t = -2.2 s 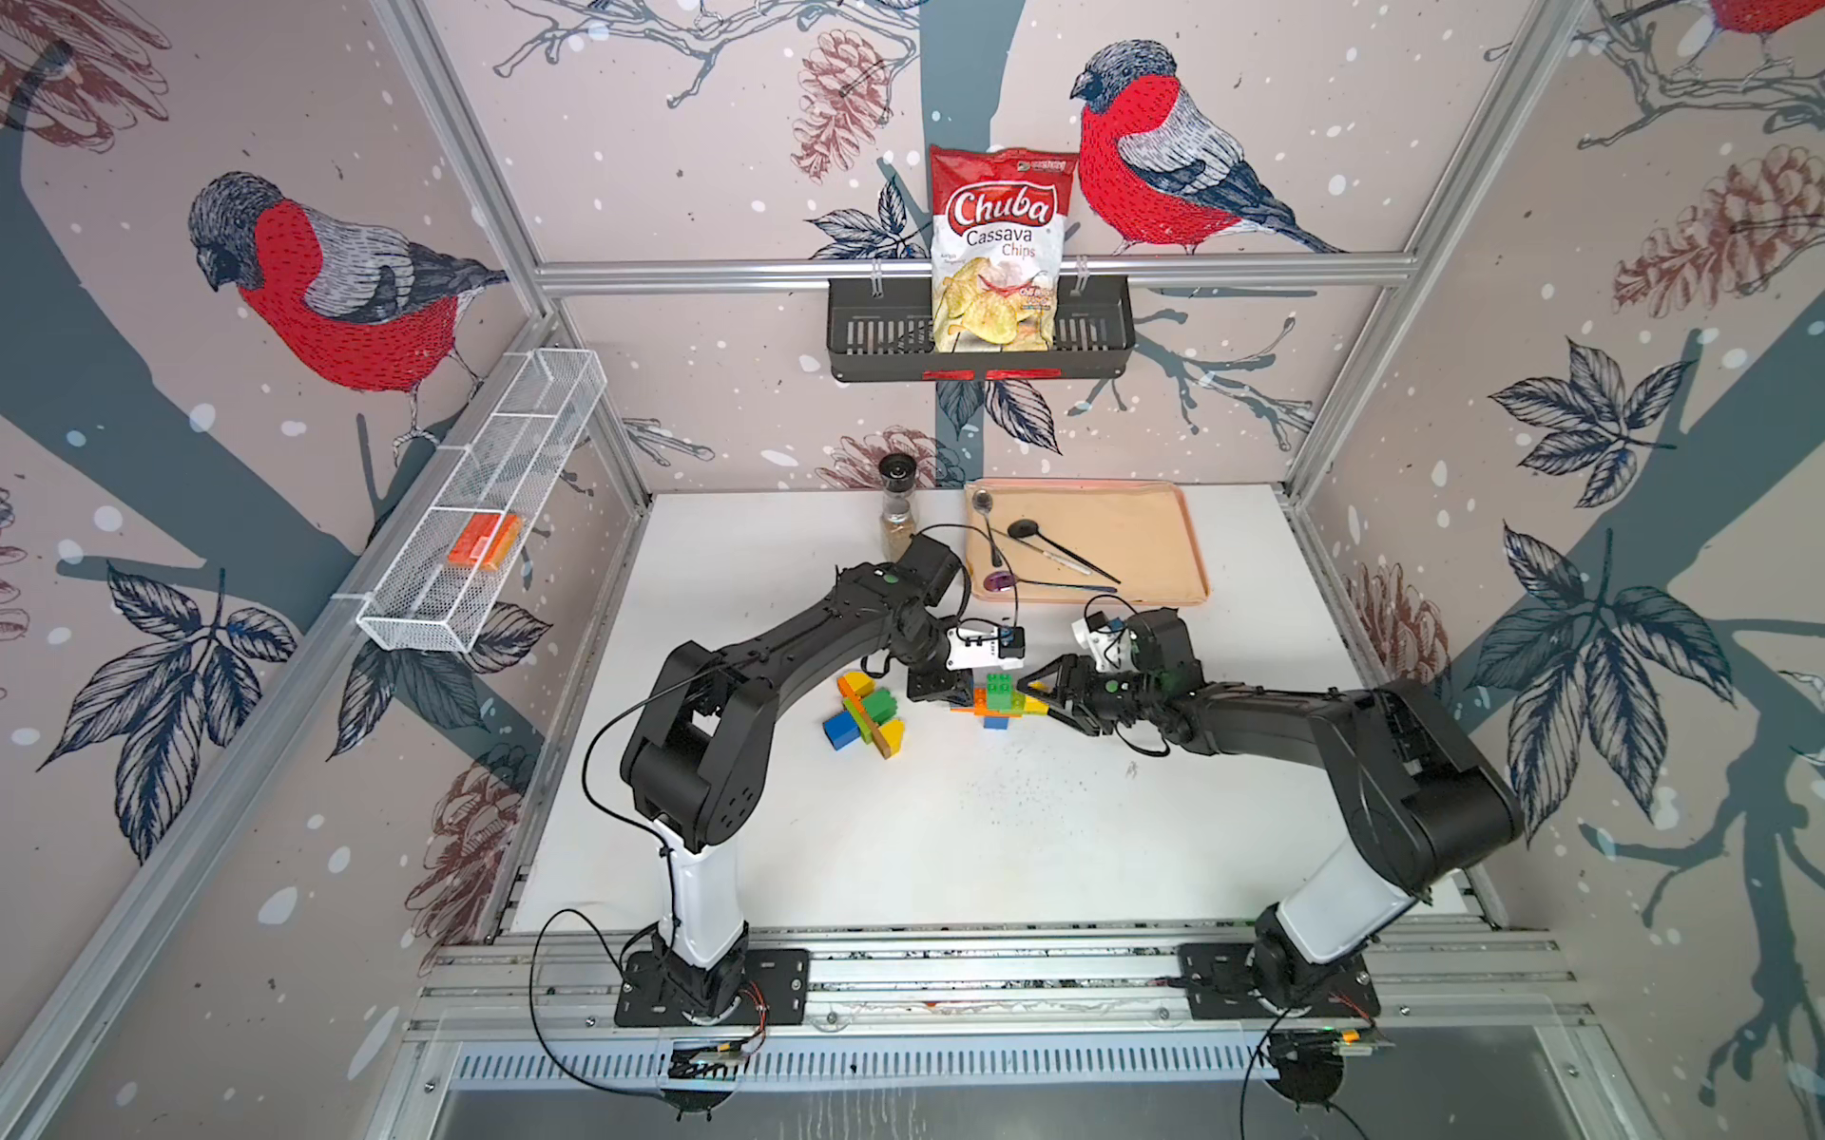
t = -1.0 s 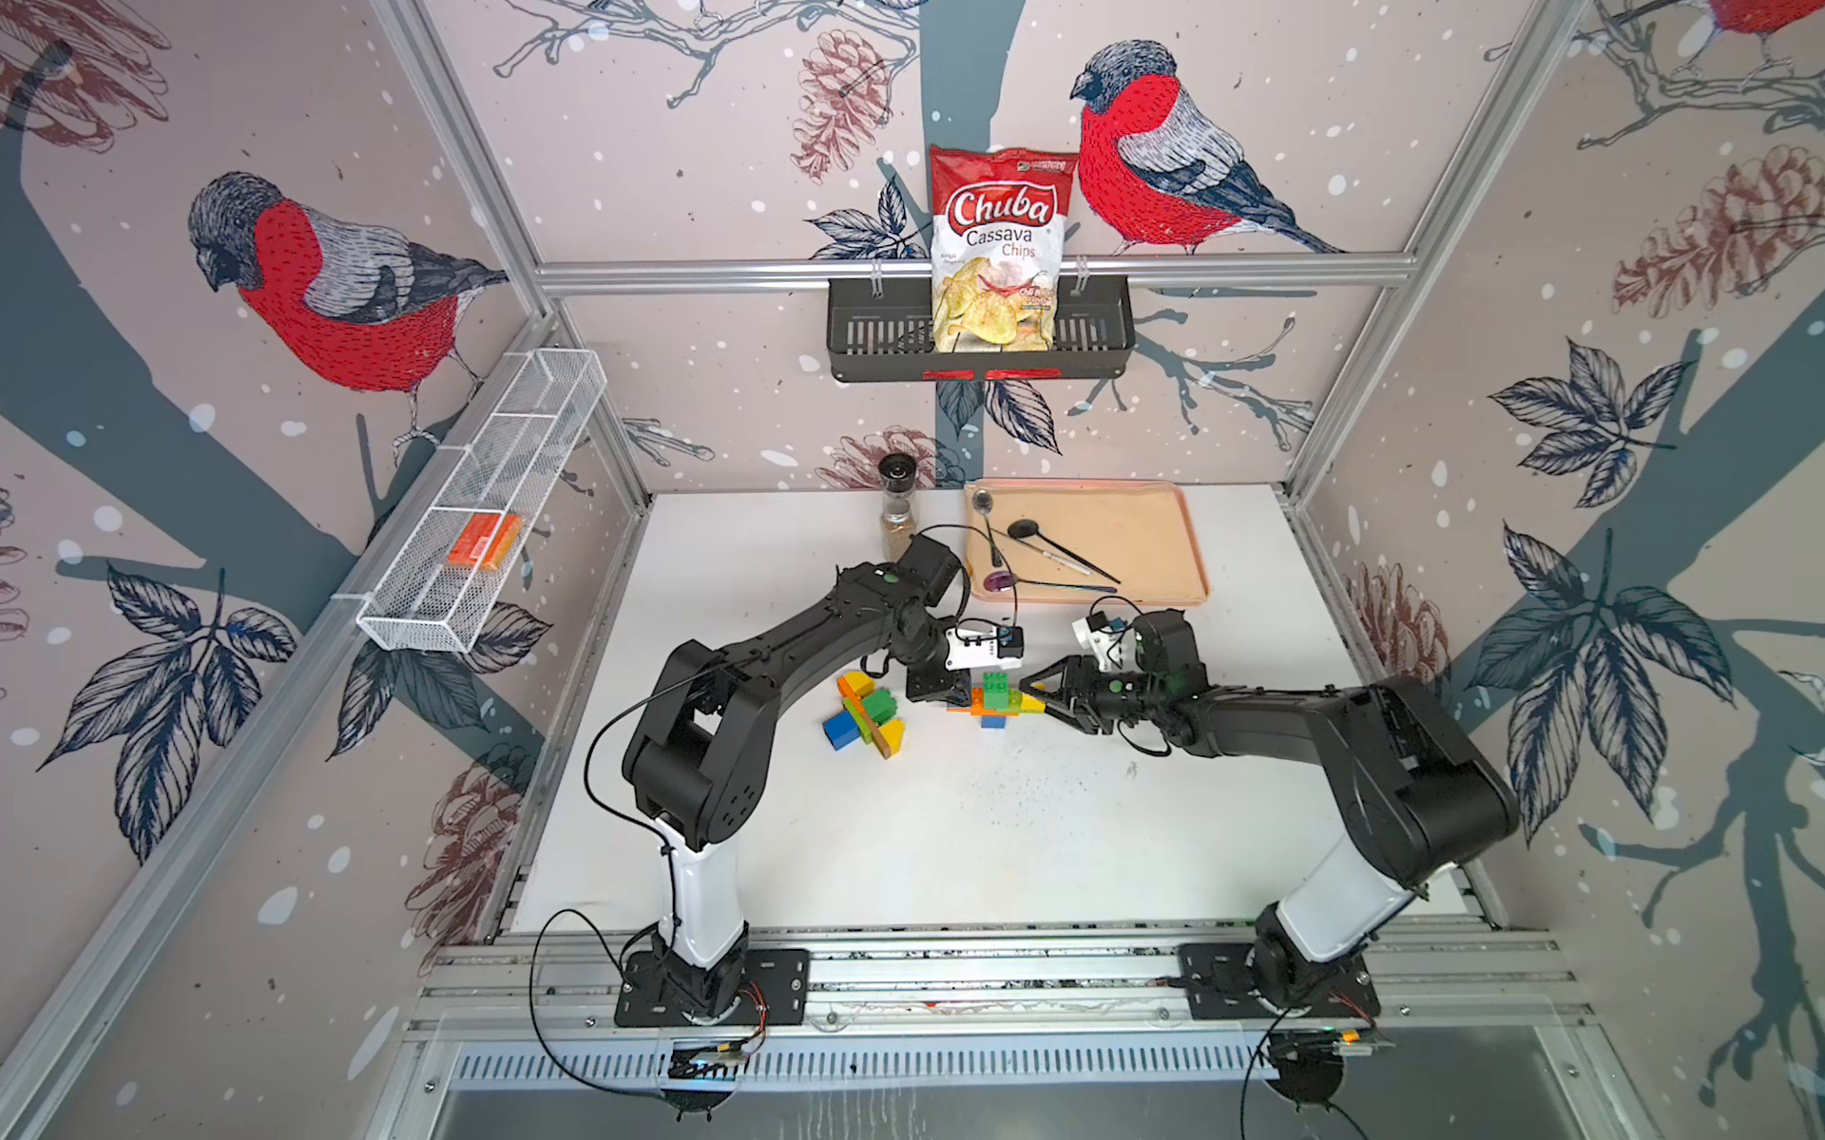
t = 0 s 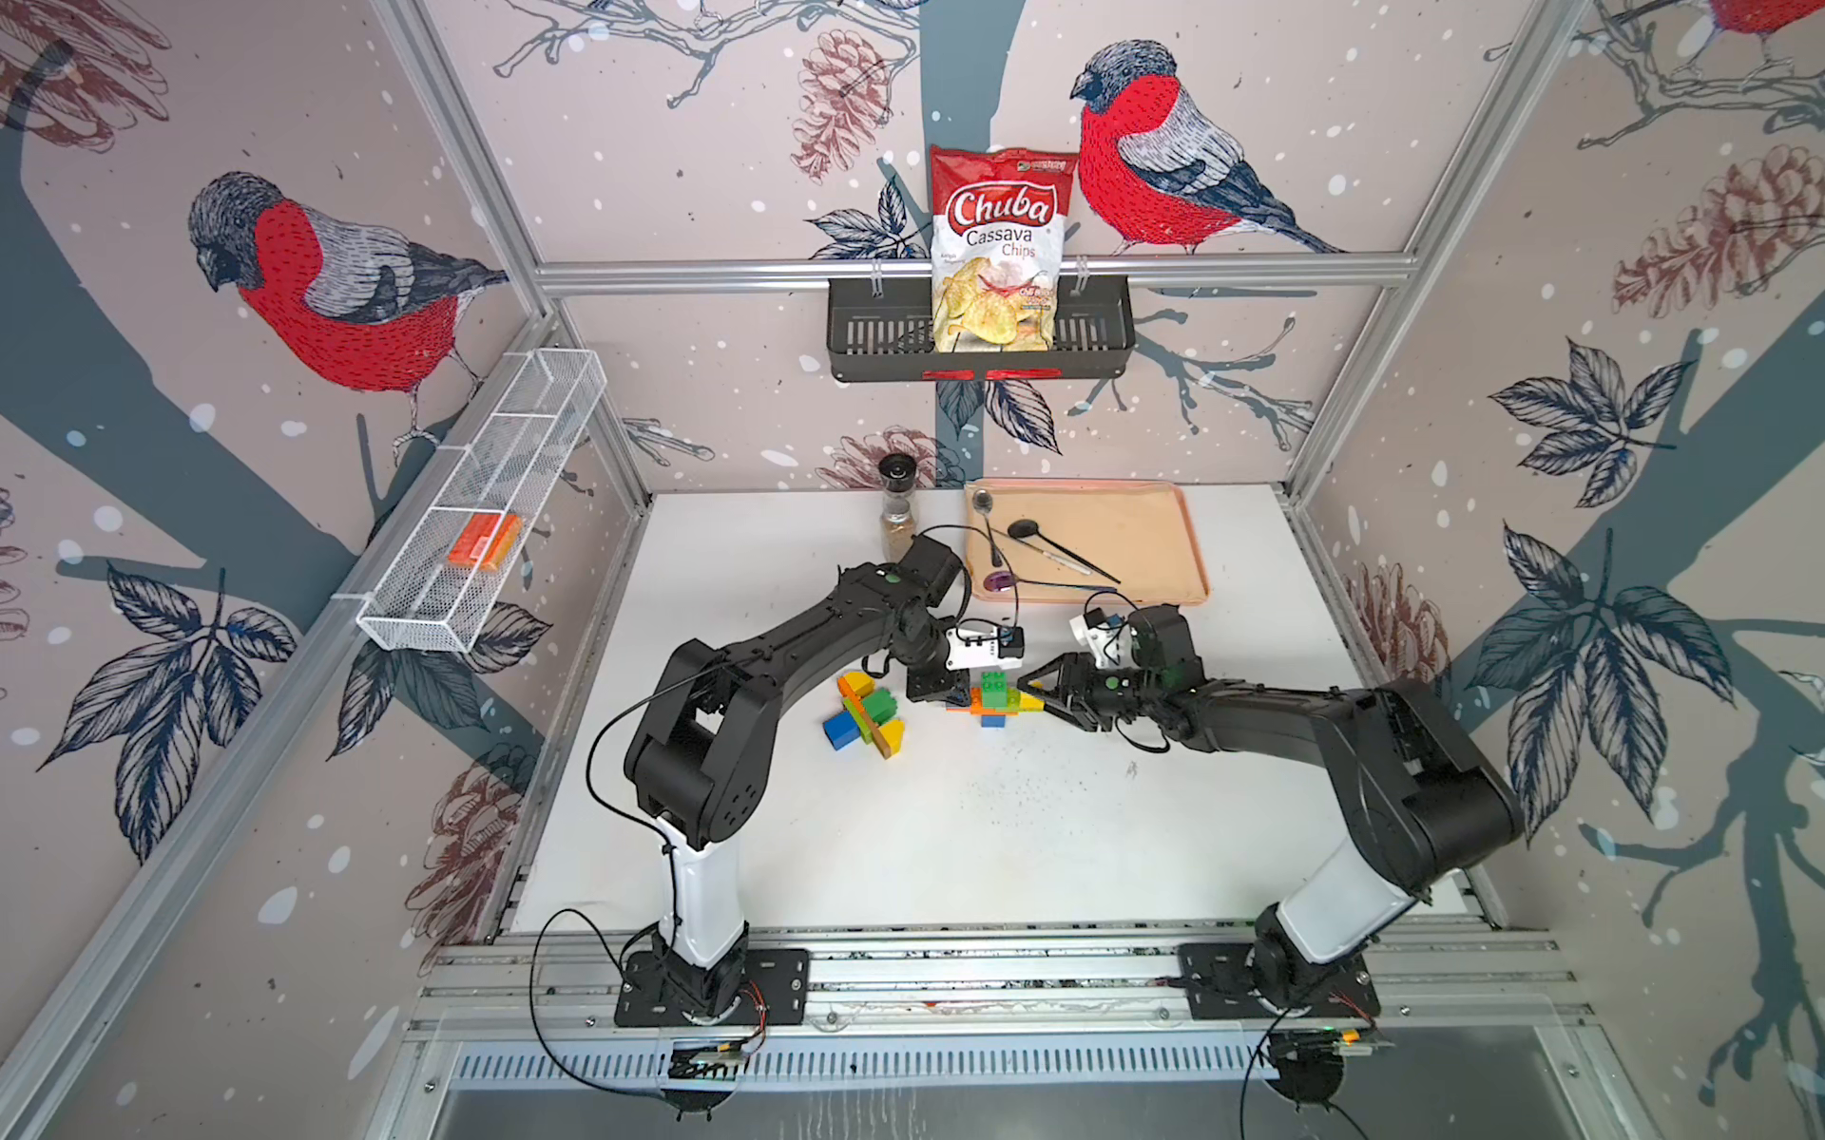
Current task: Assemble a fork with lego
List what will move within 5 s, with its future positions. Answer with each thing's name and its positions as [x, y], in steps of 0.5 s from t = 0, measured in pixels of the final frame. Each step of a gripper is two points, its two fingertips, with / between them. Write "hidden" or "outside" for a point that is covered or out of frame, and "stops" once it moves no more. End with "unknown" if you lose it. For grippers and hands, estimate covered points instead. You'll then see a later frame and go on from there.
robot's left gripper: [966, 681]/[966, 699] [965, 677]/[965, 697] [962, 664]/[964, 701] [920, 624]/[936, 662] [891, 621]/[920, 636] [898, 624]/[922, 634] [901, 630]/[924, 639] [903, 631]/[924, 640] [902, 623]/[923, 631] stops
robot's right gripper: [1019, 685]/[1034, 701] [1017, 681]/[1037, 701] [1023, 675]/[1048, 697] [1038, 635]/[1063, 639] [987, 651]/[1016, 647] [981, 666]/[1005, 664] [986, 669]/[1007, 667] [984, 673]/[1001, 671] [982, 673]/[994, 673] [976, 665]/[998, 664] [1005, 644]/[1050, 634]

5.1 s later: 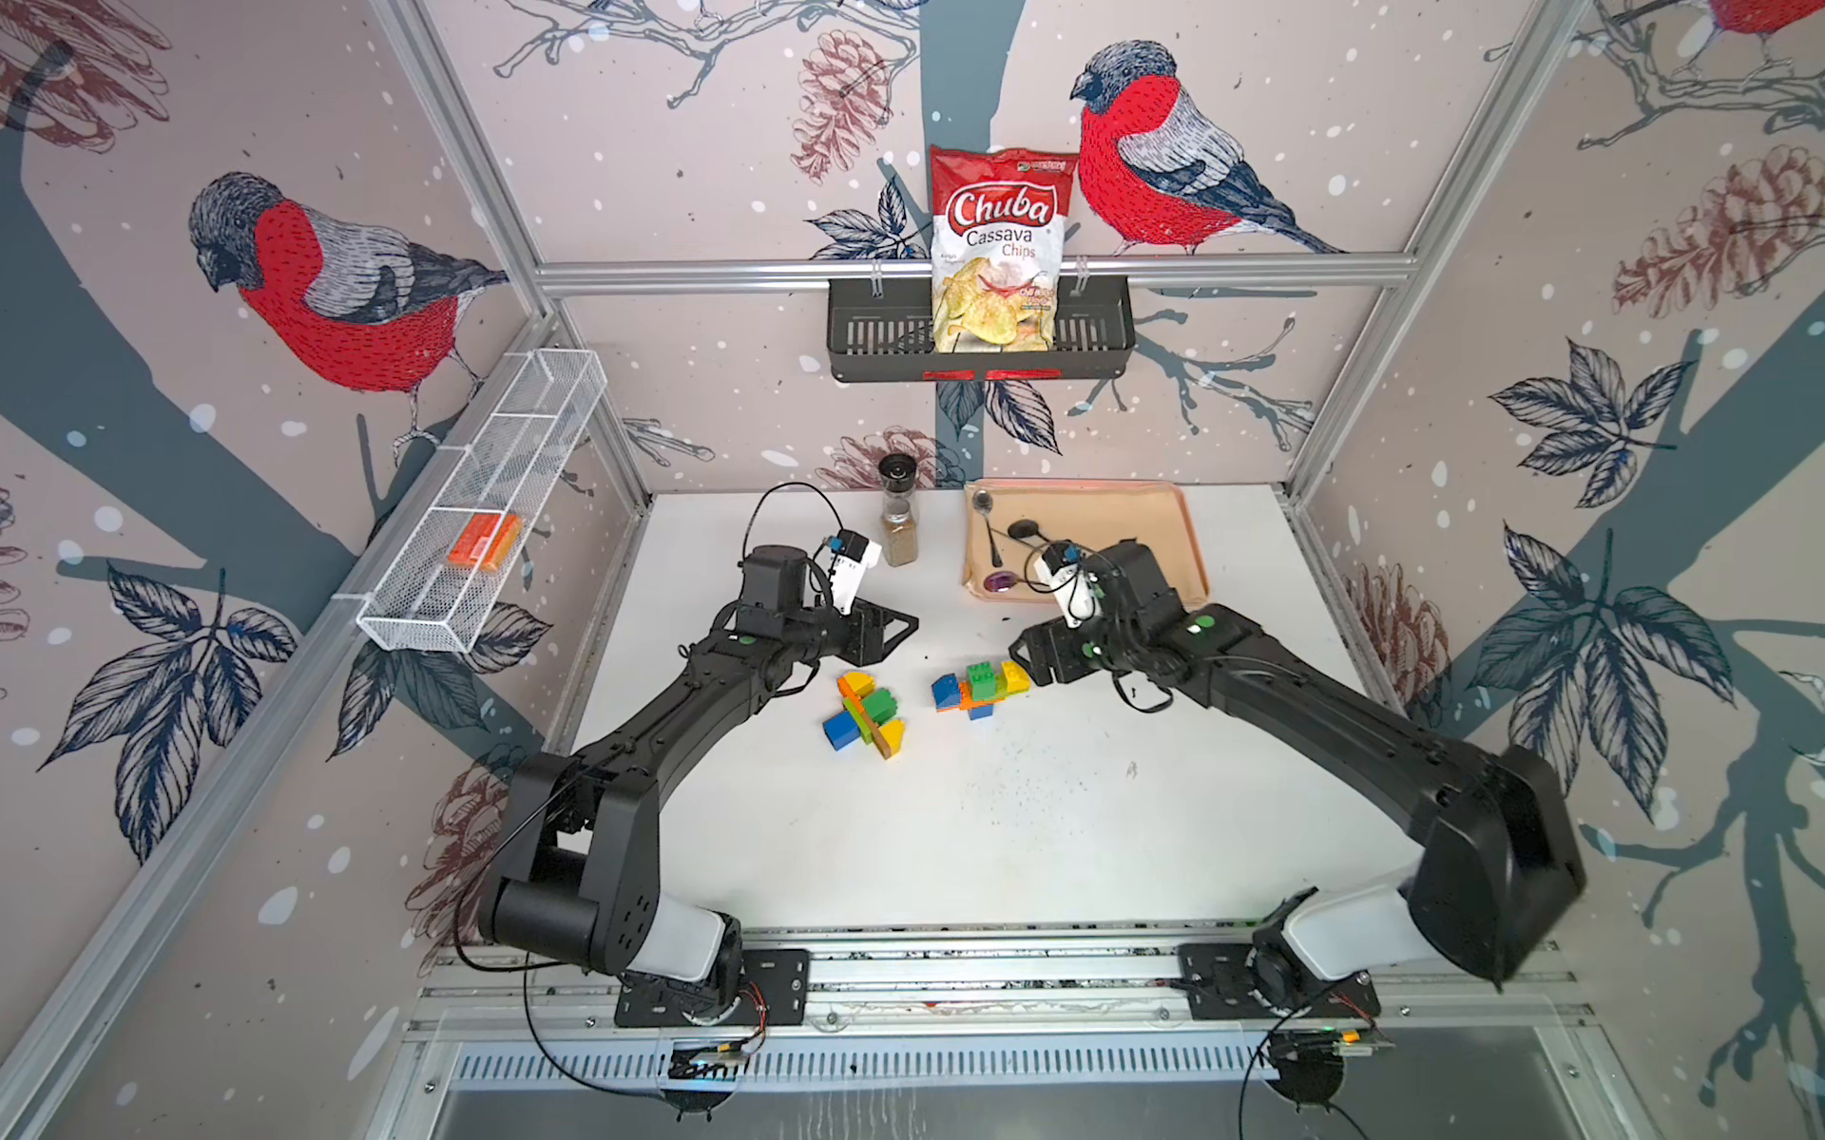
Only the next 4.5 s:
small blue lego brick: [944, 690] [944, 690] [944, 690] [944, 687] [944, 675] [945, 659] [953, 640] stops
robot's left gripper: [893, 614]/[915, 623] [876, 613]/[898, 618] [867, 617]/[889, 621] [867, 620]/[887, 623] [868, 621]/[887, 624] [869, 620]/[888, 623] [870, 615]/[889, 618] [842, 619]/[871, 621] [705, 640]/[770, 626] [711, 666]/[777, 660]
robot's right gripper: [1014, 651]/[1063, 632] [1025, 655]/[1049, 598] [997, 702]/[1002, 643] [984, 709]/[988, 666] [978, 702]/[982, 676] [981, 694]/[985, 676] [986, 686]/[993, 666] [1006, 668]/[1024, 643] [1101, 623]/[1159, 606] [1208, 638]/[1280, 652]

